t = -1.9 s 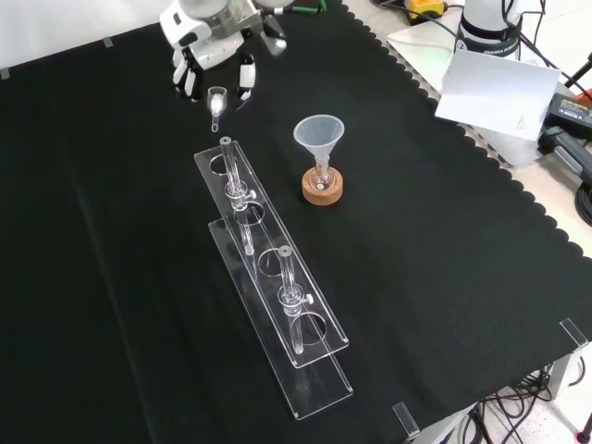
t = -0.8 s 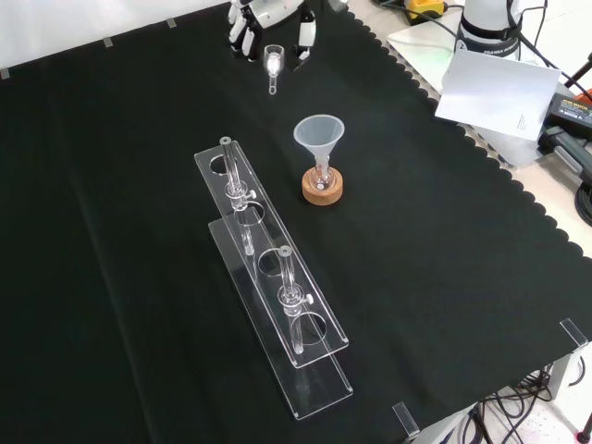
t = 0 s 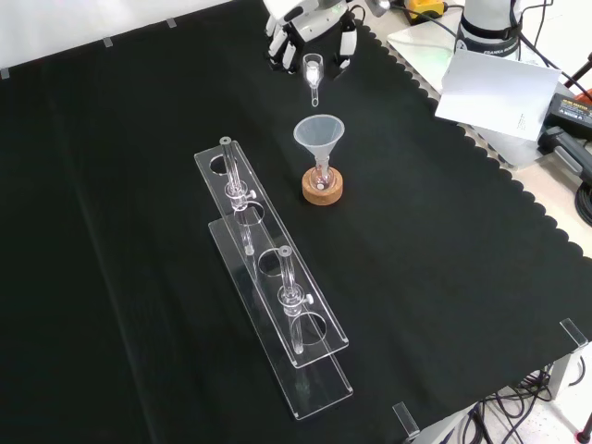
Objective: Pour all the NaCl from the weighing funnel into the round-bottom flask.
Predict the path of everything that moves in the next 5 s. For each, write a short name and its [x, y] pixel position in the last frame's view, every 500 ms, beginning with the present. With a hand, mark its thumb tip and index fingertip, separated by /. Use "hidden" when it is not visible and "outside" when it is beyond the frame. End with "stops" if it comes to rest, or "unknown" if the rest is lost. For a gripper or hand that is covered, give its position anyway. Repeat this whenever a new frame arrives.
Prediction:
glass weighing funnel: [314, 75] [316, 86] [314, 90] [312, 90] [311, 89] [306, 83] [305, 76] [305, 74] [303, 74] [306, 80] [317, 94]
five-fingered robot hand: [334, 74]/[292, 71] [335, 83]/[295, 84] [332, 87]/[293, 88] [331, 86]/[293, 88] [330, 86]/[292, 88] [325, 79]/[287, 81] [324, 70]/[285, 72] [323, 68]/[285, 70] [322, 70]/[283, 70] [324, 76]/[285, 76] [334, 88]/[294, 91]

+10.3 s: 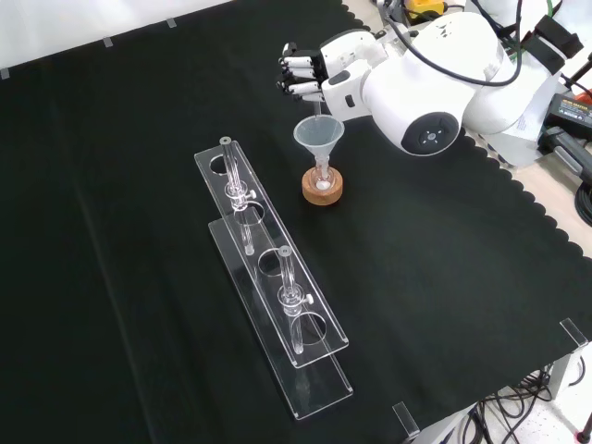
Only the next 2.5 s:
glass weighing funnel: [316, 92] [315, 90] [312, 85] [306, 73] [298, 59] [293, 50]
five-fingered robot hand: [327, 87]/[293, 97] [327, 84]/[290, 91] [326, 77]/[288, 83] [322, 66]/[283, 70] [316, 55]/[276, 54] [313, 48]/[272, 45]

